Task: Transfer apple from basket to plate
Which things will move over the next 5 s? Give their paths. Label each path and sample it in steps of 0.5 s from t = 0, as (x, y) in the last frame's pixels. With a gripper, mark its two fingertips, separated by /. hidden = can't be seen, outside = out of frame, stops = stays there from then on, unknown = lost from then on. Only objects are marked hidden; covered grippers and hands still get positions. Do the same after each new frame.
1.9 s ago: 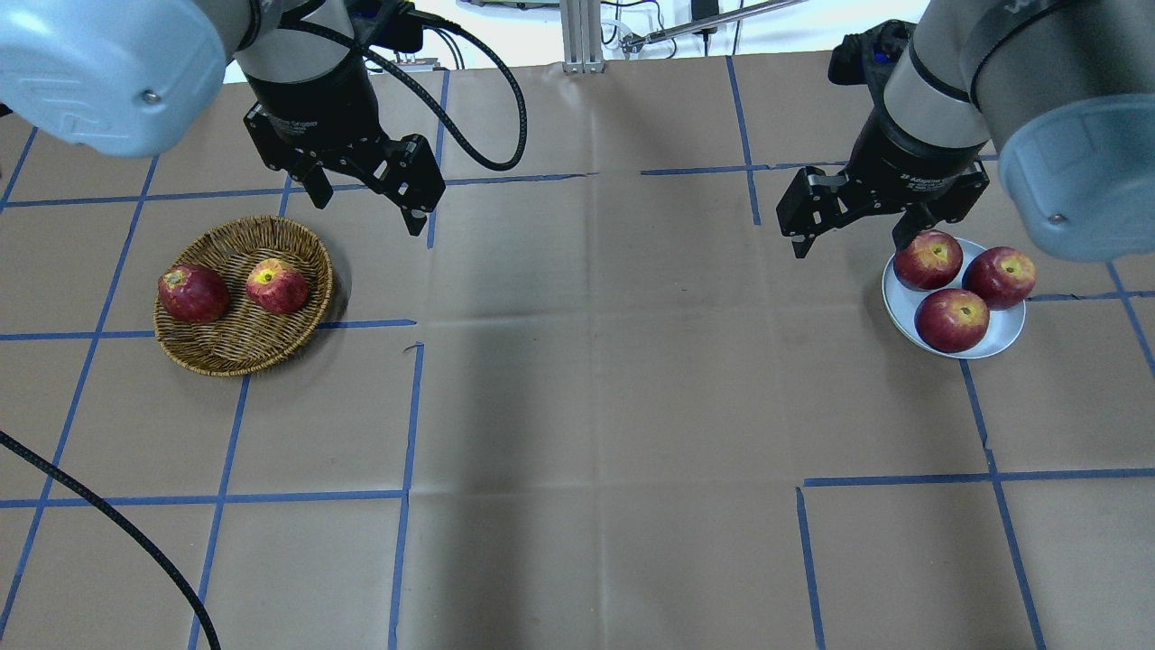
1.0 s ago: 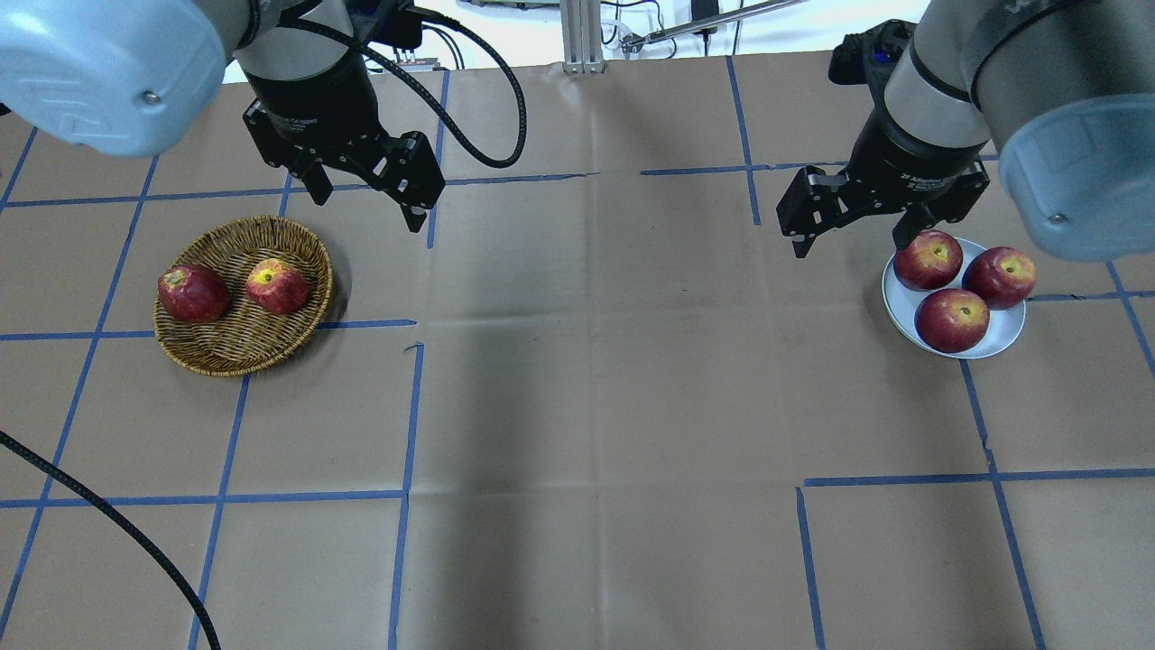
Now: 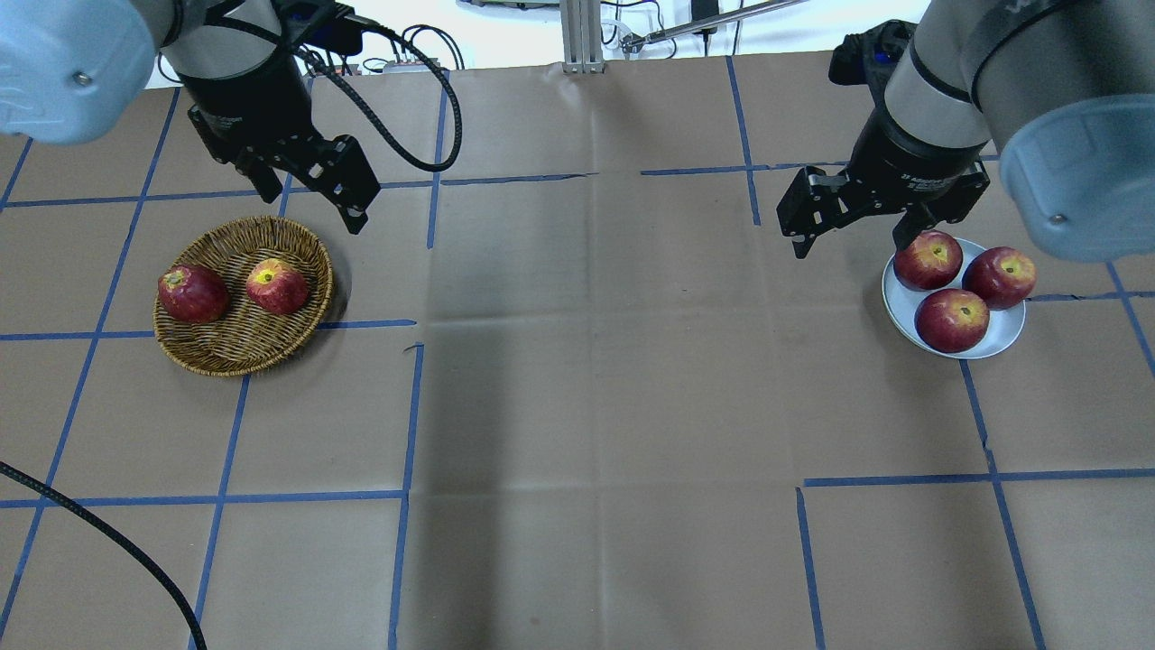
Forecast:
red-yellow apple: (276, 285) (276, 285) (276, 285) (276, 285) (274, 284) (269, 277) (271, 258) (479, 249) (576, 274) (585, 284) (588, 285)
robot's left gripper: (281, 198)/(360, 225) (212, 221)/(273, 250) (221, 252)/(273, 276) (242, 264)/(291, 284) (257, 271)/(300, 288) (266, 269)/(292, 281) (306, 234)/(338, 245) (465, 231)/(501, 237) (564, 268)/(598, 269) (572, 276)/(605, 278) (563, 276)/(613, 277)

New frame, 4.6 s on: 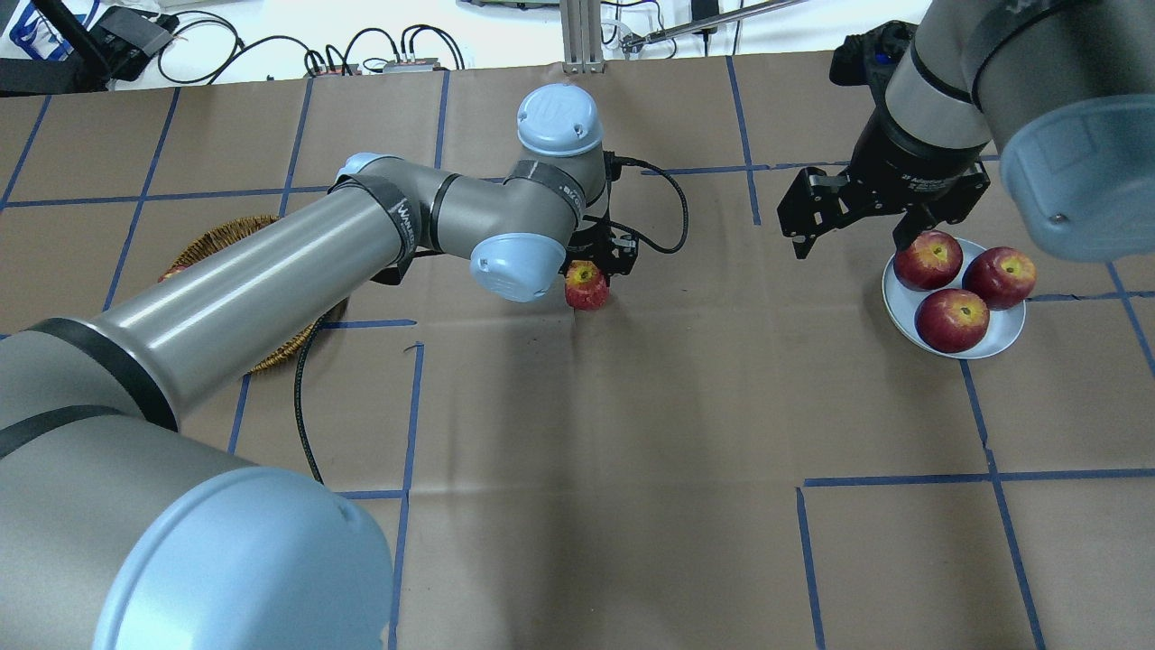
red-yellow apple: (587, 285) (588, 285) (590, 285) (590, 285) (590, 285) (590, 285) (590, 285) (600, 272) (613, 254) (626, 235) (785, 211)
robot's left gripper: (572, 277)/(605, 278) (561, 273)/(615, 274) (507, 236)/(579, 236) (366, 242)/(456, 248) (320, 264)/(411, 282) (314, 269)/(402, 290) (315, 268)/(402, 290) (312, 267)/(400, 288) (310, 266)/(398, 287) (298, 261)/(387, 280) (296, 261)/(385, 281)
robot's right gripper: (801, 249)/(893, 243) (802, 249)/(894, 243) (801, 248)/(893, 242) (792, 244)/(885, 240) (689, 246)/(774, 243) (588, 267)/(662, 266) (560, 283)/(625, 284) (560, 291)/(621, 292) (570, 287)/(613, 288) (600, 241)/(636, 242) (759, 219)/(800, 216)

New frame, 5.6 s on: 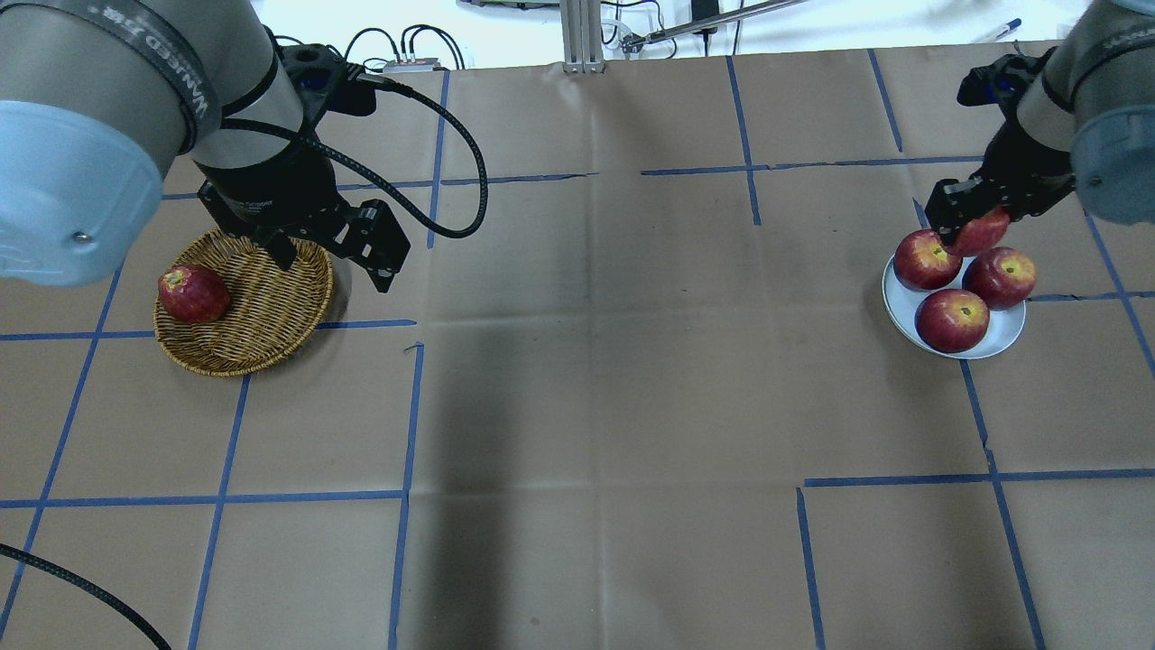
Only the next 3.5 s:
red-yellow apple: (980, 227) (1017, 248) (1002, 256) (990, 261) stops
robot's right gripper: (941, 235)/(982, 230) (993, 259)/(1031, 252) (977, 265)/(1013, 258) (961, 267)/(1014, 257) (974, 245)/(1044, 231) (930, 223)/(1014, 209) (830, 237)/(925, 234) (804, 243)/(899, 239)

